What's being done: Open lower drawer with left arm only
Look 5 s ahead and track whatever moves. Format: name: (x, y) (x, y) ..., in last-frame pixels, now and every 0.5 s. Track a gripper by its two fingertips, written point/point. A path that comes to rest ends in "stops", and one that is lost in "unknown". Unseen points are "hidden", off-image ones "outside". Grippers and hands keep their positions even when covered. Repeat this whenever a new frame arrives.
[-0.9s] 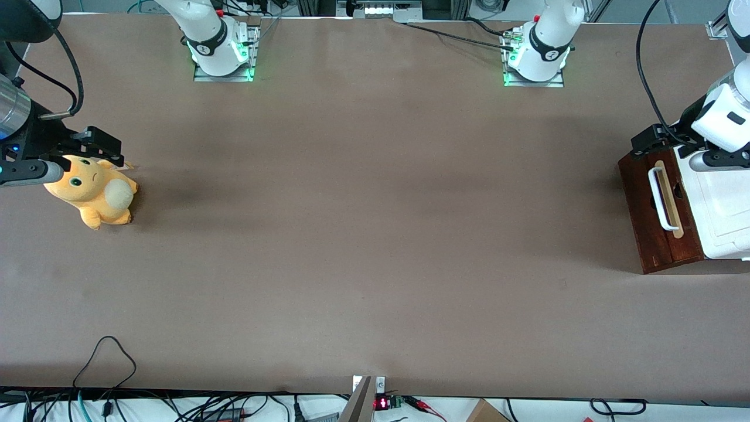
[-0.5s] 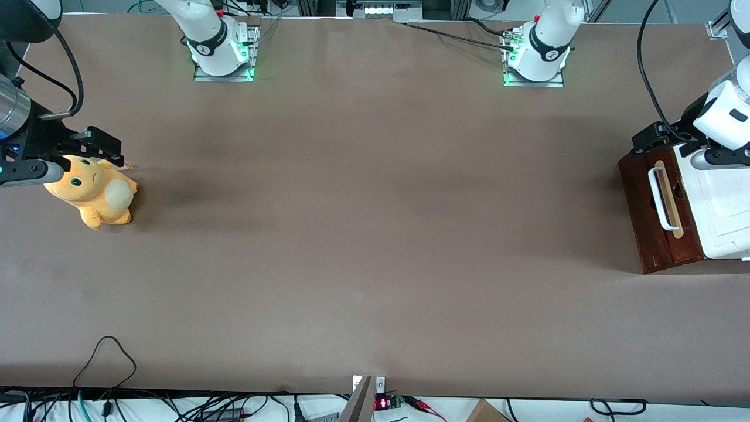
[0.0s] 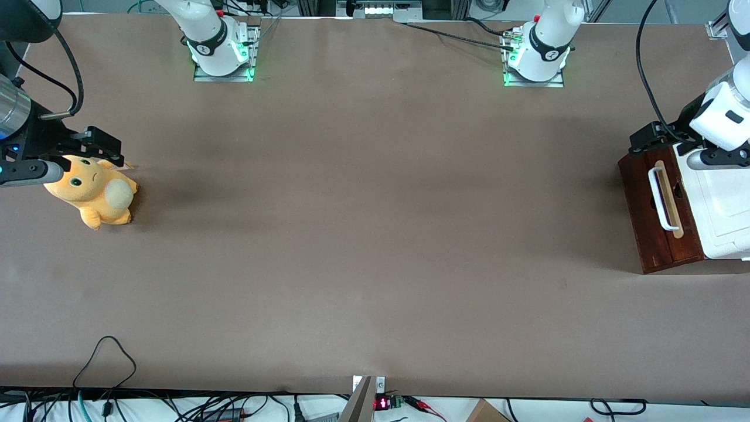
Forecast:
gripper: (632, 154)/(677, 152) (629, 166)/(675, 164) (618, 170)/(669, 162) (615, 175)/(659, 161) (615, 182)/(652, 172) (621, 183)/(652, 174) (646, 190)/(675, 183) (650, 195)/(677, 188) (650, 202)/(673, 196) (651, 200)/(671, 192) (661, 199)/(679, 192)

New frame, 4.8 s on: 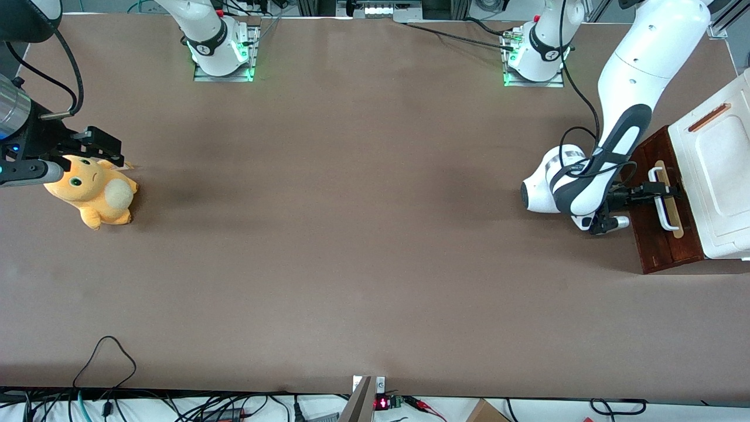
dark wooden drawer with white handle: (697, 198) (697, 198) (697, 198) (697, 198) (697, 198) (681, 199) (659, 199) stops
gripper: (658, 199)/(678, 191) (665, 198)/(677, 193) (665, 198)/(675, 194) (666, 198)/(673, 195) (667, 198)/(672, 196) (655, 200)/(660, 198) (626, 202)/(630, 200) (619, 205)/(630, 199) (613, 214)/(642, 205) (610, 203)/(654, 193) (608, 176)/(657, 167)

